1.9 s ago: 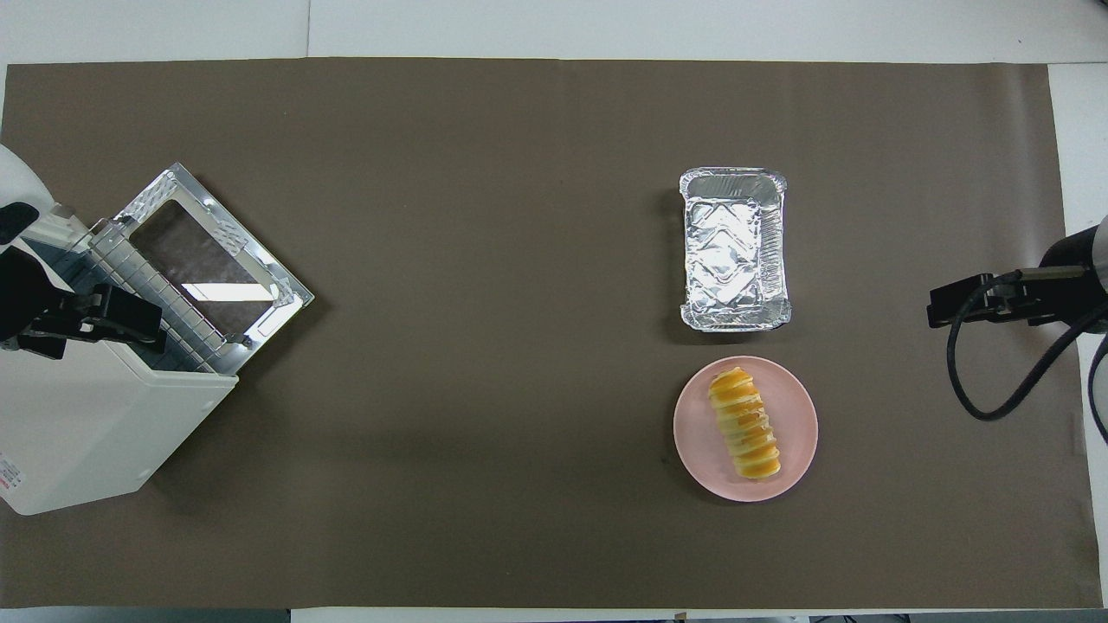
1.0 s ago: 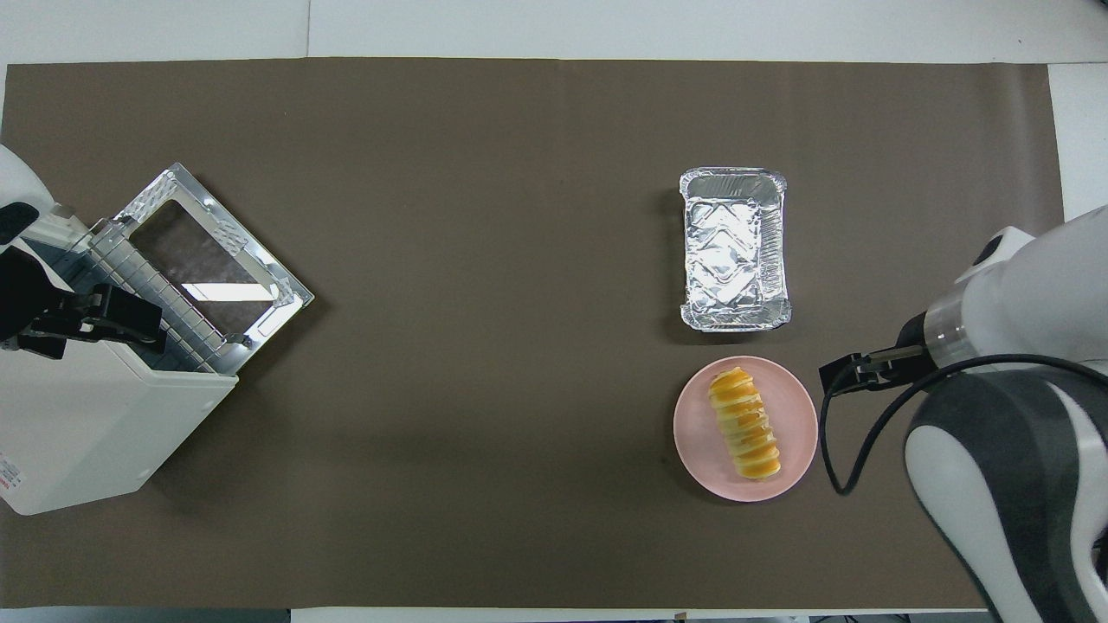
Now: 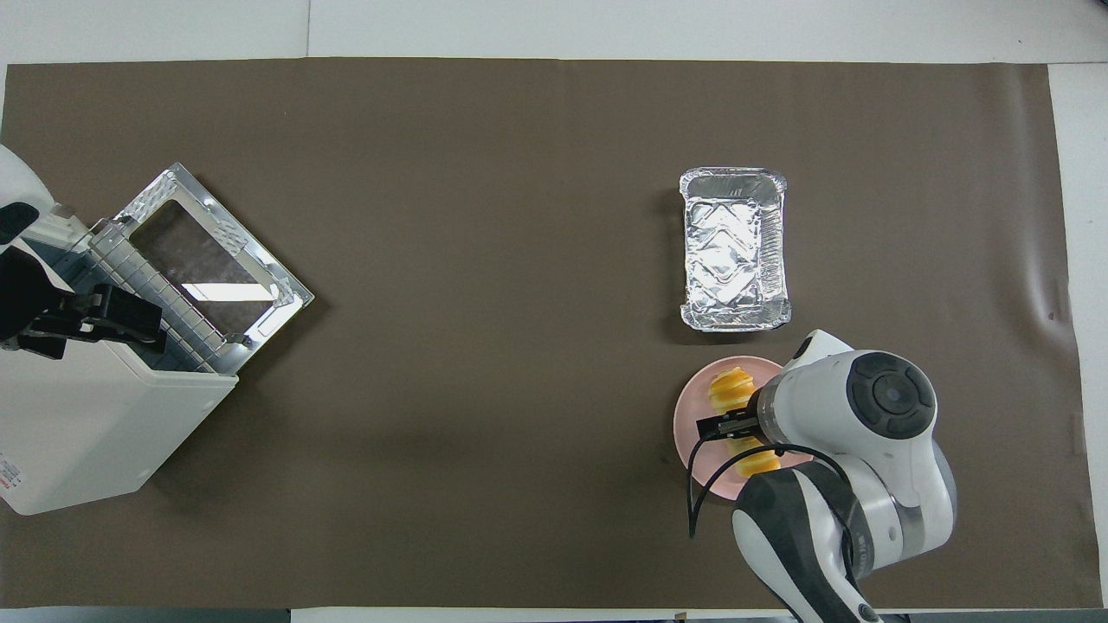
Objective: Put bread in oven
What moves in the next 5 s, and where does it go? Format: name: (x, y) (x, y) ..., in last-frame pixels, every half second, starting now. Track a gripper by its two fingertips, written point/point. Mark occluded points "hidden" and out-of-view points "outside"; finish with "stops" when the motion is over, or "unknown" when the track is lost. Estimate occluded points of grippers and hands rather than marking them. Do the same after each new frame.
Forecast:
yellow ridged bread roll: (744, 424) (739, 427) (750, 378) (765, 316) (780, 254) (736, 249) (713, 256) stops
robot's right gripper: (775, 415)/(714, 427) (760, 426)/(710, 436) (742, 430)/(731, 432) (802, 384)/(792, 385) (790, 267)/(781, 267) (737, 241)/(729, 241) (721, 258)/(713, 258) (726, 261)/(704, 260) (784, 233)/(722, 236) (817, 245)/(757, 244) (794, 265)/(759, 265)

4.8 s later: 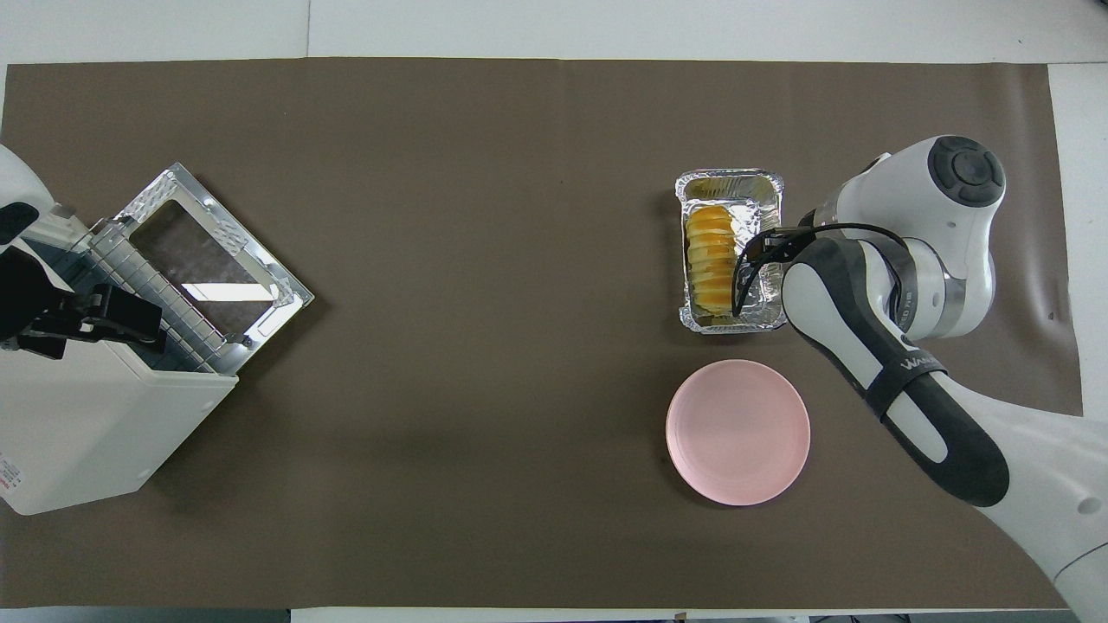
yellow ridged bread roll: (712, 261) (716, 261) (627, 262) (537, 268) (487, 295) stops
aluminium foil tray: (731, 251) (737, 251) (641, 251) (545, 257) (494, 284) stops
robot's left gripper: (154, 342)/(58, 348) (154, 342)/(58, 348) (154, 342)/(58, 348) (154, 342)/(58, 348) (154, 342)/(58, 348) (154, 342)/(58, 348) (155, 337)/(59, 343) (215, 267)/(121, 265) (452, 208)/(373, 199) (569, 226)/(500, 226) (561, 248)/(507, 250)
robot's right gripper: (805, 260)/(754, 259) (777, 265)/(773, 265) (737, 238)/(736, 238) (582, 277)/(581, 277) (545, 294)/(536, 294) (597, 285)/(537, 286) (753, 259)/(675, 266) (911, 261)/(824, 265) (985, 277)/(898, 279) (1002, 276)/(913, 279) (1019, 276)/(927, 277)

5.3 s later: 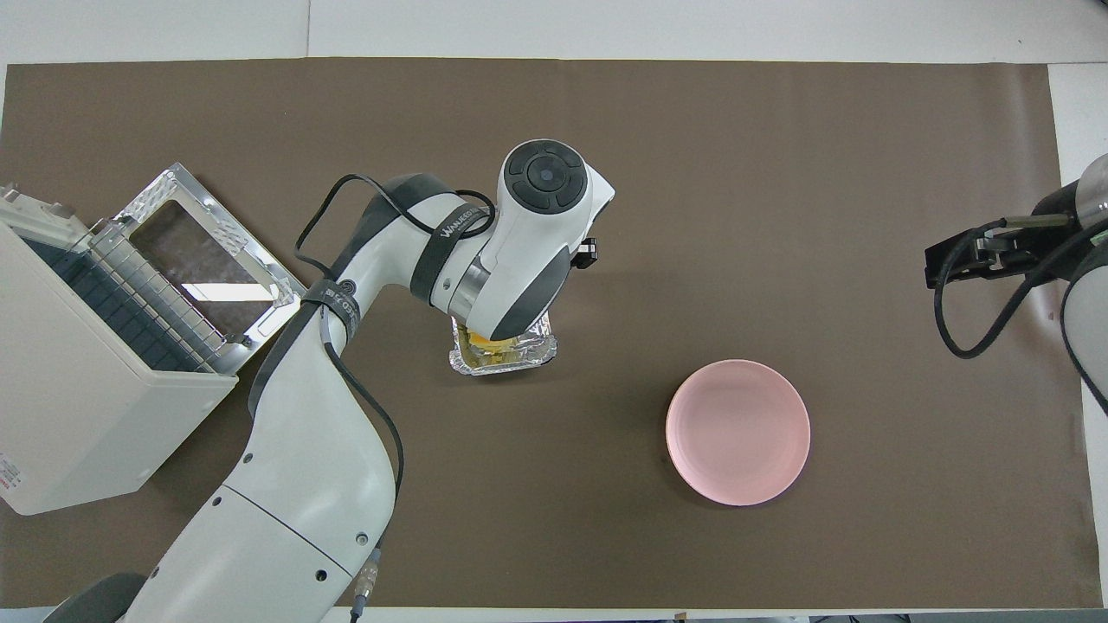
yellow ridged bread roll: (487, 298) (487, 298) (482, 296) (422, 282) (289, 267) (194, 258) (148, 270) (131, 298) (123, 308) (119, 313) (115, 316)
aluminium foil tray: (495, 289) (495, 289) (490, 288) (425, 275) (288, 261) (188, 253) (144, 263) (128, 284) (122, 289) (118, 291) (110, 292)
robot's left gripper: (559, 265)/(517, 267) (556, 290)/(523, 291) (539, 291)/(538, 291) (483, 255)/(482, 255) (331, 215)/(330, 215) (228, 207)/(227, 208) (179, 216)/(178, 217) (172, 254)/(171, 255) (168, 265)/(167, 266) (165, 275)/(163, 276) (149, 286)/(148, 287)

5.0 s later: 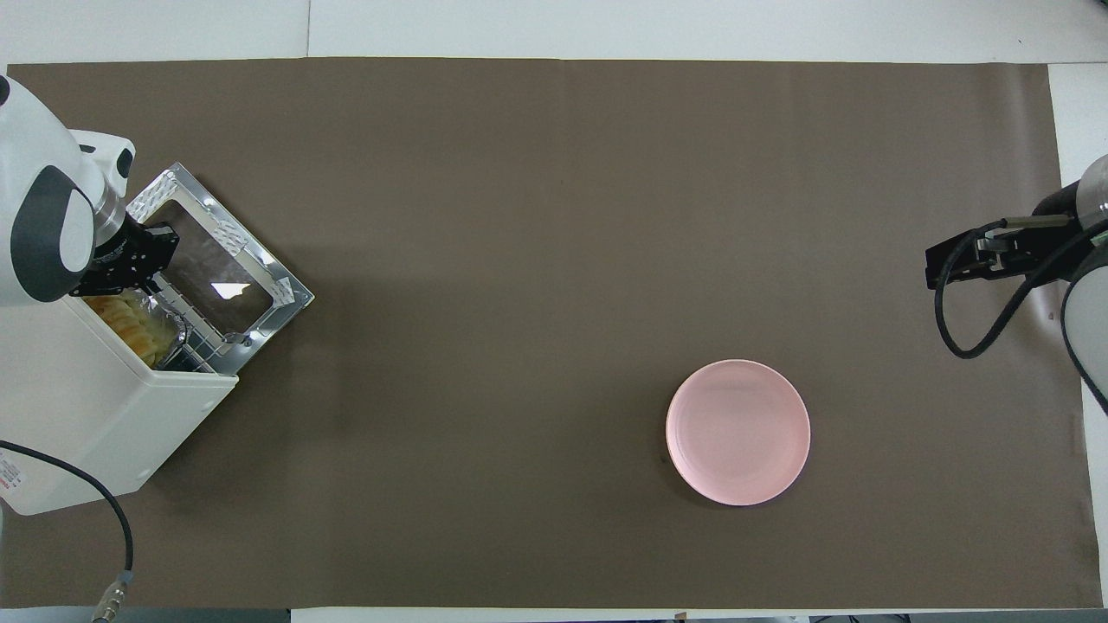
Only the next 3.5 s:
robot's left gripper: (149, 286)/(147, 287) (165, 276)/(133, 291) (177, 229)/(103, 258) (93, 236)/outside (50, 290)/outside (66, 322)/outside (99, 298)/(4, 298) (125, 282)/(31, 278)

